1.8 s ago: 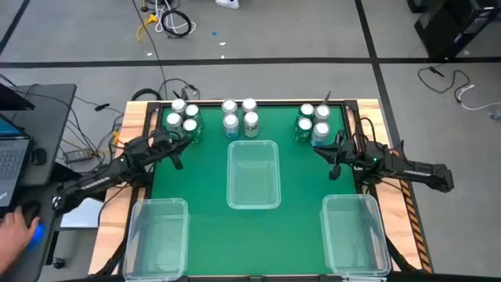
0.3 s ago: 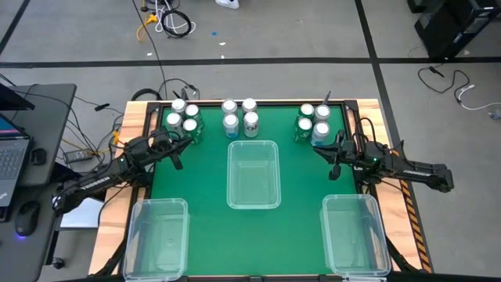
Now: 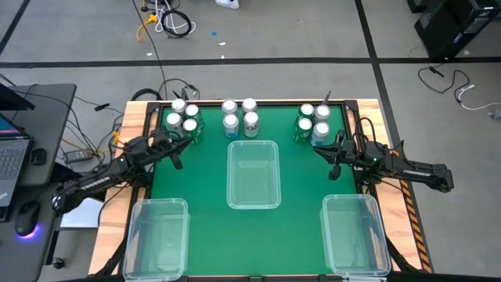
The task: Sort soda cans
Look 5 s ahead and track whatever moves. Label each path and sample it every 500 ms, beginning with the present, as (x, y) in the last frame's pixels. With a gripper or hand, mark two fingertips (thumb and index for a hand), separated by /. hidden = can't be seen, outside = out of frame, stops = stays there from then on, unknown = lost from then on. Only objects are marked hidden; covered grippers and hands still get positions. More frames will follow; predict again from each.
robot's left gripper: (193, 139)/(193, 139) (191, 136)/(191, 136) (186, 139)/(186, 140) (207, 136)/(207, 137) (214, 127)/(214, 128) (215, 128)/(217, 131) (193, 120)/(200, 128) (185, 115)/(193, 124) (186, 119)/(194, 127) stops

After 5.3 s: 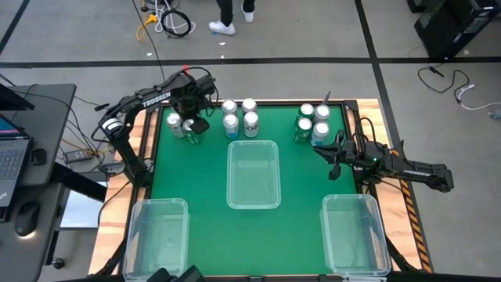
green soda can: (192, 131) (192, 131) (191, 132) (203, 126) (229, 126) (243, 152) (242, 155) (241, 159) stops
robot's left gripper: (186, 120)/(195, 130) (186, 121)/(196, 131) (185, 125)/(191, 134) (194, 115)/(200, 125) (215, 111)/(220, 122) (232, 138)/(234, 150) (238, 145)/(239, 157) (238, 148)/(240, 159) (236, 151)/(238, 163) (236, 150)/(238, 164) (244, 144)/(246, 158)

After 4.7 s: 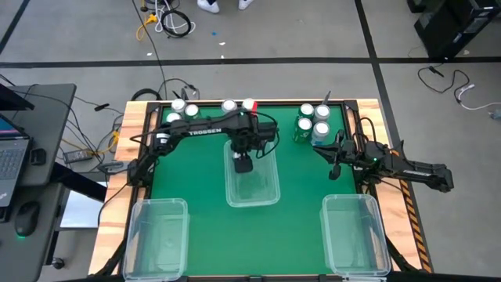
hand on the left: outside outside outside outside outside outside (174, 280)/(162, 270) (175, 276)/(160, 263) (176, 270)/(159, 255) (177, 268)/(161, 252) (178, 267)/(163, 251)
robot's left gripper: (239, 148)/(241, 162) (244, 136)/(248, 150) (227, 104)/(233, 113) (204, 107)/(210, 116) (192, 112)/(195, 122) (192, 112)/(196, 122) (195, 107)/(199, 116) (191, 103)/(200, 115) stops

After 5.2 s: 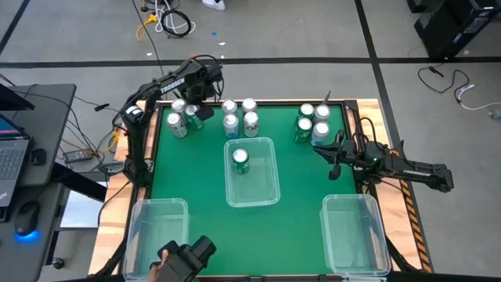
green soda can: (194, 117) (193, 118) (198, 117) (217, 120) (236, 123) (247, 139) (244, 163) (236, 171) (231, 176) (227, 178) (226, 179)
clear plastic bin: (252, 172) (252, 172) (252, 172) (252, 172) (252, 172) (252, 172) (250, 173) (245, 175) (240, 177) (236, 177) (233, 178)
hand on the left: (180, 266)/(165, 251) (181, 269)/(166, 255) (185, 273)/(171, 259) outside outside outside outside outside outside outside outside
robot's left gripper: (190, 105)/(199, 117) (190, 108)/(196, 117) (194, 106)/(200, 115) (211, 85)/(218, 95) (222, 94)/(228, 106) (236, 121)/(238, 135) (241, 156)/(240, 170) (231, 161)/(231, 175) (231, 165)/(233, 178) (225, 167)/(227, 180) (227, 166)/(230, 181)

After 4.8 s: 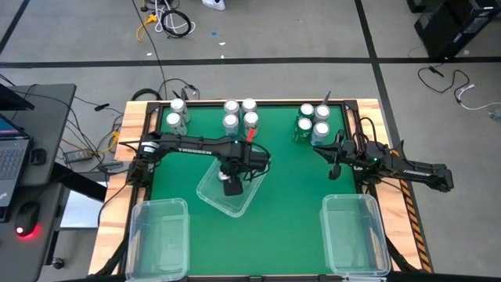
robot's left gripper: (227, 167)/(229, 181) (224, 165)/(227, 182) (227, 165)/(231, 181) (238, 183)/(238, 187) (232, 183)/(232, 183) (234, 179)/(234, 179) (256, 171)/(256, 171) (261, 168)/(261, 168) (235, 160)/(235, 160) (223, 153)/(223, 153) (222, 149)/(222, 149)
robot's right gripper: (313, 148)/(314, 147) (313, 148)/(314, 147) (313, 148)/(314, 147) (313, 148)/(314, 147) (313, 148)/(314, 147) (313, 148)/(314, 147) (313, 148)/(314, 147) (315, 146)/(315, 145) (317, 137)/(317, 136) (302, 129)/(306, 123) (295, 125)/(307, 114)

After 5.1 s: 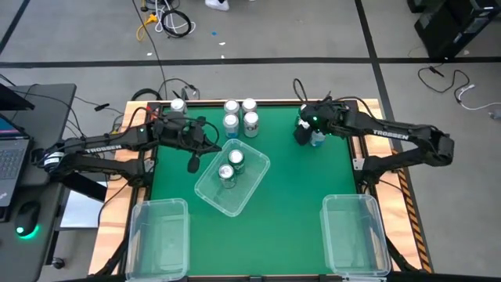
green soda can: (303, 130) (301, 131) (288, 135) (264, 148) hidden hidden hidden hidden hidden (255, 164) (255, 164)
robot's right gripper: (296, 126)/(308, 115) (297, 133)/(308, 123) (284, 138)/(293, 127) (260, 147)/(267, 131) (249, 165)/(254, 150) (248, 169)/(253, 155) (249, 171)/(254, 155) (251, 170)/(256, 152) (257, 150)/(261, 131) (278, 117)/(283, 102) (298, 116)/(304, 102)

